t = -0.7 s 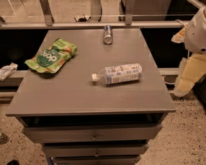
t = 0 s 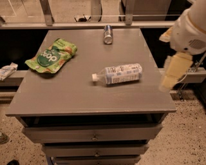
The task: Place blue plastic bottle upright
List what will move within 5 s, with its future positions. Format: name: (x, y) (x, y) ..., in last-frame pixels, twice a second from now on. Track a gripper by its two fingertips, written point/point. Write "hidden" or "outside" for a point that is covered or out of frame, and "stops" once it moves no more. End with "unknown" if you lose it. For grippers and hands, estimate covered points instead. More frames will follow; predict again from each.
clear plastic bottle with blue-white label: (118, 75) (118, 75) (118, 75) (118, 75) (118, 75) (122, 66) (126, 58) (131, 49) (134, 41) (135, 39) (136, 45)
robot gripper with yellow fingers: (164, 90)/(161, 38) (135, 85)/(135, 41) (119, 85)/(120, 46) (112, 87)/(112, 54) (109, 89)/(109, 60) (112, 77)/(112, 54) (114, 66)/(116, 48) (119, 54)/(121, 39) (124, 43)/(128, 31) (127, 38)/(132, 28) (129, 42)/(134, 33)

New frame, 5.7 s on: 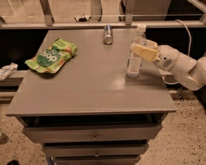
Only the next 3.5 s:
clear plastic bottle with blue-white label: (136, 52) (136, 53) (136, 52) (136, 52) (150, 63) (163, 68) hidden hidden
robot gripper with yellow fingers: (131, 47)/(137, 40) (131, 49)/(138, 42) (131, 53)/(139, 44) (136, 62)/(145, 43) (139, 65)/(148, 44) (142, 65)/(150, 43) (142, 66)/(149, 42) (141, 66)/(147, 40)

